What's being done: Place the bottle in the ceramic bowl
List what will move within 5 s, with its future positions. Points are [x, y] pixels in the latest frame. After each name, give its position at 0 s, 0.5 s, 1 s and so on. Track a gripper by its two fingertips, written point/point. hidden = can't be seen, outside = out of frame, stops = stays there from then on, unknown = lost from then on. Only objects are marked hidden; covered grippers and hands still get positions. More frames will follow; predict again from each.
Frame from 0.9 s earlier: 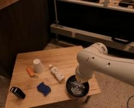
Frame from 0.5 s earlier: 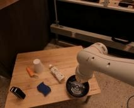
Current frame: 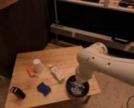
robot's right gripper: [76, 79]/[84, 81] [76, 79]/[84, 81] [76, 79]/[84, 81] [76, 79]/[84, 81] [76, 79]/[84, 81] [76, 79]/[84, 81] [77, 72]/[85, 73] [79, 58]/[81, 58] [71, 62]/[81, 62] [66, 70]/[80, 69] [62, 66]/[75, 64]

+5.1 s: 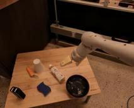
small white-capped bottle: [57, 74] [57, 74] [57, 74] [57, 74] [57, 74] [57, 74] [57, 74] [55, 75] [53, 75] [59, 72] [70, 78]
robot's right gripper: [61, 66]/[74, 64] [60, 67]/[72, 65] [60, 68]/[72, 65] [57, 72]/[68, 69] [52, 76]/[61, 69] [50, 77]/[59, 70] [51, 79]/[60, 71] [53, 79]/[58, 75] [55, 76]/[56, 76] [61, 74]/[62, 73] [72, 79]/[73, 79]

